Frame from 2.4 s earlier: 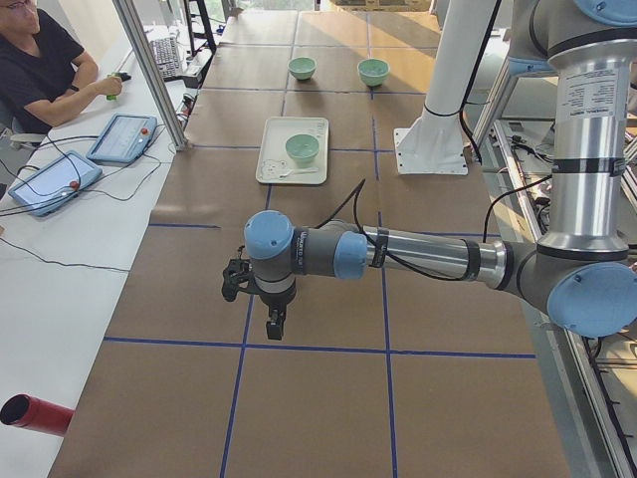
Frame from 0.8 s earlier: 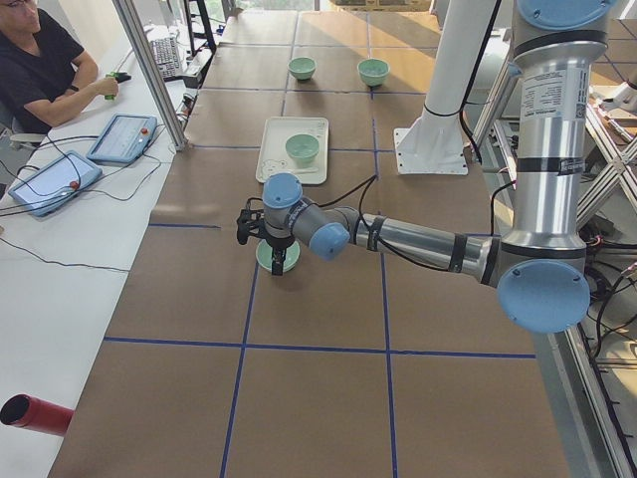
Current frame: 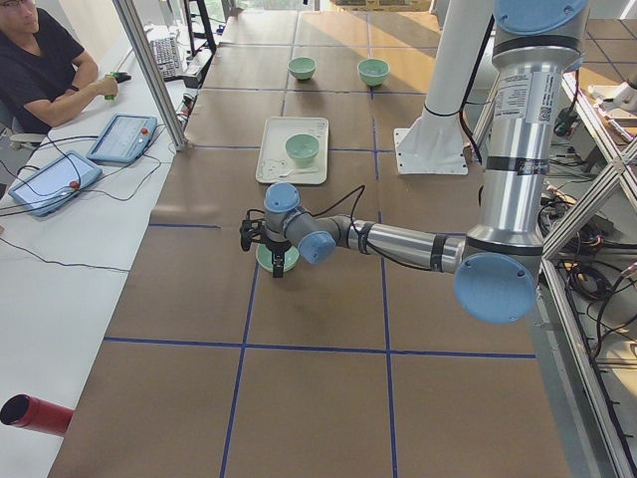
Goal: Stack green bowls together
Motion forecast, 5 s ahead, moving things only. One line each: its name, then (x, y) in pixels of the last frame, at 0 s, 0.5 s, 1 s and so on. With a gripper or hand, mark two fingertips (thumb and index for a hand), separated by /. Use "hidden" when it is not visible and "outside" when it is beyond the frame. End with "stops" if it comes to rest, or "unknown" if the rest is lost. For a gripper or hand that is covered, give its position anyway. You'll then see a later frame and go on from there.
green bowl: (278, 257) (278, 257) (278, 251) (279, 240) (279, 229) (276, 214) (269, 193) (266, 173) (280, 155) (294, 137) (299, 140)
hand on the left: (56, 97)/(51, 103) (49, 92)/(49, 102) (45, 89)/(46, 99) (44, 87)/(44, 95) (43, 85)/(41, 91) (43, 84)/(40, 89) (43, 84)/(40, 89) (44, 84)/(41, 89) (43, 86)/(43, 92) stops
robot's left gripper: (277, 276)/(278, 251) (273, 283)/(274, 261) (276, 282)/(277, 264) (278, 275)/(278, 273) (284, 256)/(284, 254) (280, 227)/(280, 226) (274, 206)/(274, 204) (273, 189)/(273, 188) (287, 160)/(287, 159) (299, 148)/(298, 147) (305, 148)/(305, 147)
robot's right gripper: (305, 7)/(307, 1) (306, 8)/(307, 3) (306, 12)/(307, 6) (303, 27)/(304, 21) (300, 44)/(302, 37) (301, 57)/(302, 50) (302, 65)/(303, 58) (303, 66)/(304, 64) (301, 63)/(301, 62) (295, 60)/(296, 59) (293, 60)/(293, 59)

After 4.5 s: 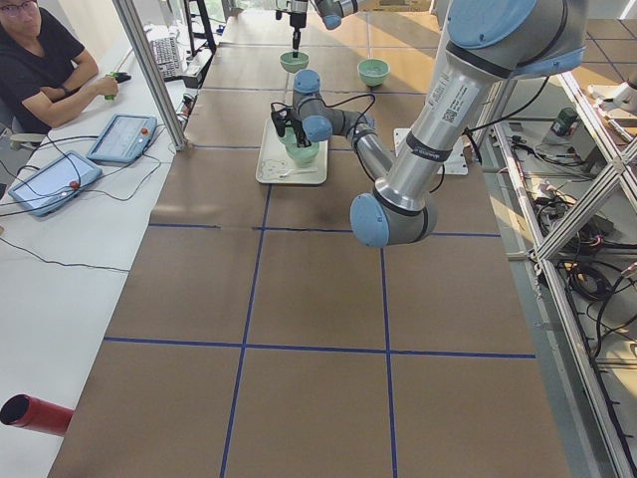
green bowl: (294, 62) (292, 62) (292, 62) (292, 62) hidden hidden hidden hidden (302, 130) (301, 134) (301, 138)
robot's left gripper: (300, 147)/(299, 146) (305, 148)/(305, 147) (305, 151)/(305, 150) (306, 153)/(304, 148) (307, 158)/(300, 140) (291, 158)/(287, 139) (275, 166)/(273, 146) (258, 185)/(259, 164) (242, 210)/(248, 188) (236, 222)/(244, 199) (237, 227)/(245, 204)
robot's right gripper: (295, 60)/(295, 59) (293, 60)/(293, 59) (293, 60)/(293, 59) (292, 60)/(292, 59) (286, 60)/(286, 60) (285, 76)/(285, 76) (290, 101)/(290, 101) (298, 119)/(298, 119) (301, 126)/(301, 125) (299, 130)/(299, 129) (294, 126)/(295, 120)

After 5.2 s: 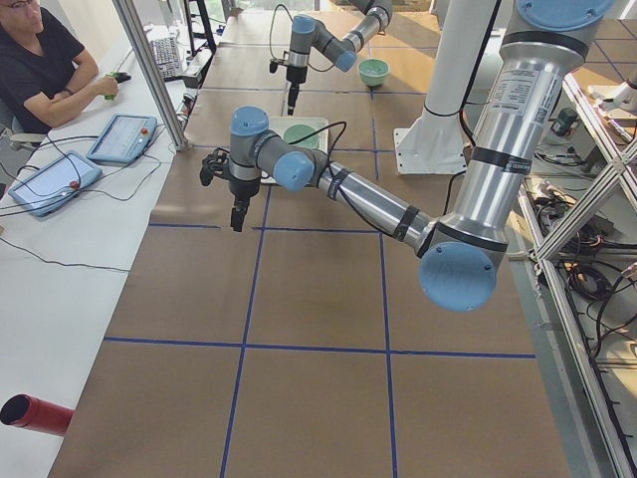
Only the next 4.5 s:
robot's left gripper: (238, 230)/(245, 207) (238, 252)/(248, 227) (239, 284)/(251, 256) (246, 325)/(259, 292) (266, 341)/(275, 306) (277, 349)/(284, 313) stops
robot's right gripper: (290, 117)/(292, 109) (294, 77)/(293, 68) (299, 42)/(295, 33) (307, 20)/(303, 12) (310, 13)/(308, 7) (313, 12)/(313, 5) (317, 8)/(318, 2) stops

